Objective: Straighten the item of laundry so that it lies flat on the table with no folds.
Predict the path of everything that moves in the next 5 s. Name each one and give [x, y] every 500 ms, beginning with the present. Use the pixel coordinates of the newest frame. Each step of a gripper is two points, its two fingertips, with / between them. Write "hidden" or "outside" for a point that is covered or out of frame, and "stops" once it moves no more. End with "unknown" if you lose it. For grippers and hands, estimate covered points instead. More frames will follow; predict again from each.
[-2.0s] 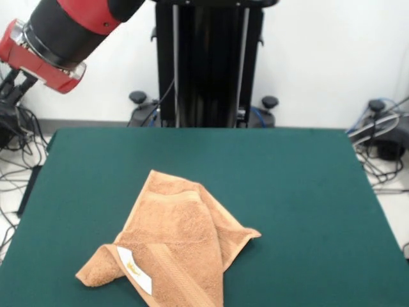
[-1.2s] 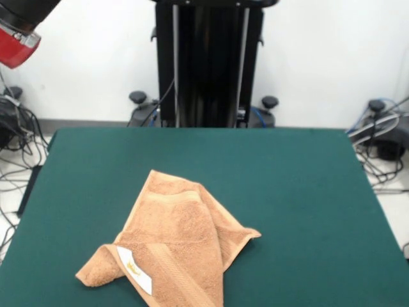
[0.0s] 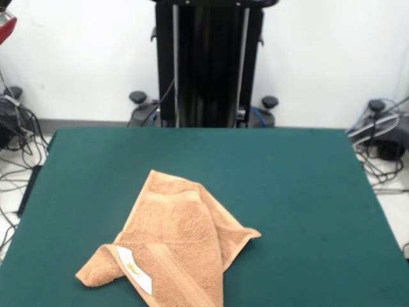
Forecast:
gripper: outside outside outside outside [11, 149]/[11, 149] [135, 169]/[135, 169] [185, 173]/[185, 173] [146, 164]/[146, 164] [118, 156]/[118, 156] [110, 153]/[110, 153] [110, 153]/[110, 153]

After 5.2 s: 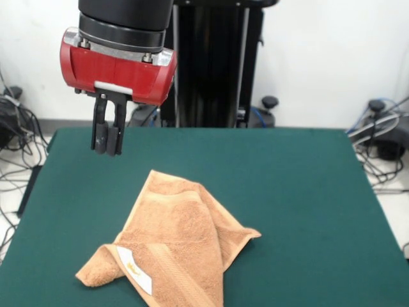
gripper: [110, 153]/[110, 153] [129, 157]/[91, 150] [129, 157]/[91, 150] [160, 176]/[122, 169] [204, 214]/[168, 210] [198, 241]/[164, 237] [193, 246]/[162, 242] [214, 246]/[185, 241] [223, 252]/[193, 246] [182, 262]/[152, 256] [203, 272]/[176, 267]

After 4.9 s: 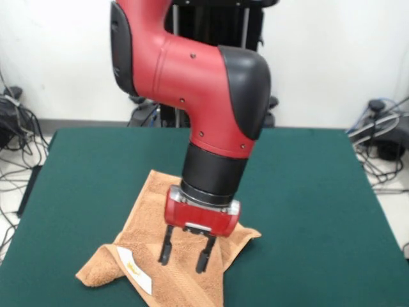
gripper: [195, 271]/[168, 266] [218, 274]/[192, 270] [224, 283]/[199, 278] [228, 289]/[203, 284] [234, 299]/[210, 293] outside/[195, 303] [195, 306]/[173, 299] outside/[173, 301] outside/[180, 304] outside/[206, 301] [234, 258]/[208, 251]

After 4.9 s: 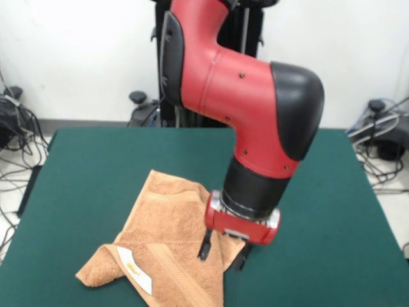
gripper: [234, 273]/[208, 265] [240, 245]/[215, 240] [263, 305]/[240, 302] outside outside outside [212, 302]/[190, 297] [212, 300]/[190, 295] [224, 305]/[201, 300] [216, 303]/[193, 298] [223, 302]/[200, 298]

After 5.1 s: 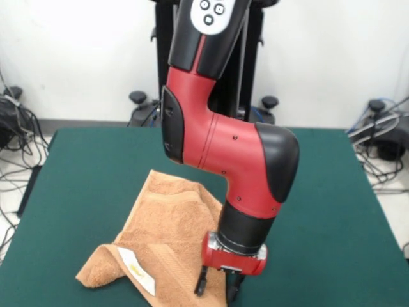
orange towel: [173, 241] [174, 242] [174, 242] [174, 243] [175, 244] [175, 244] [175, 246] [174, 249] stops
gripper: [226, 302]/[203, 298] [235, 303]/[213, 300] [235, 303]/[213, 300] [240, 302]/[218, 299] [252, 302]/[230, 299] [248, 303]/[226, 299] [254, 304]/[231, 299] [272, 304]/[250, 300] [279, 306]/[257, 301] [272, 293]/[250, 287] [240, 227]/[216, 219]

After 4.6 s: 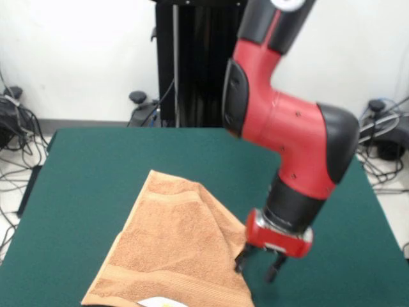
gripper: [267, 284]/[245, 278] [235, 214]/[211, 205] [214, 180]/[187, 170] [224, 191]/[197, 182] [225, 183]/[199, 175] [200, 181]/[173, 174] [206, 215]/[177, 209] [202, 207]/[174, 199] [173, 163]/[146, 154] [176, 153]/[151, 145] [241, 169]/[216, 162]

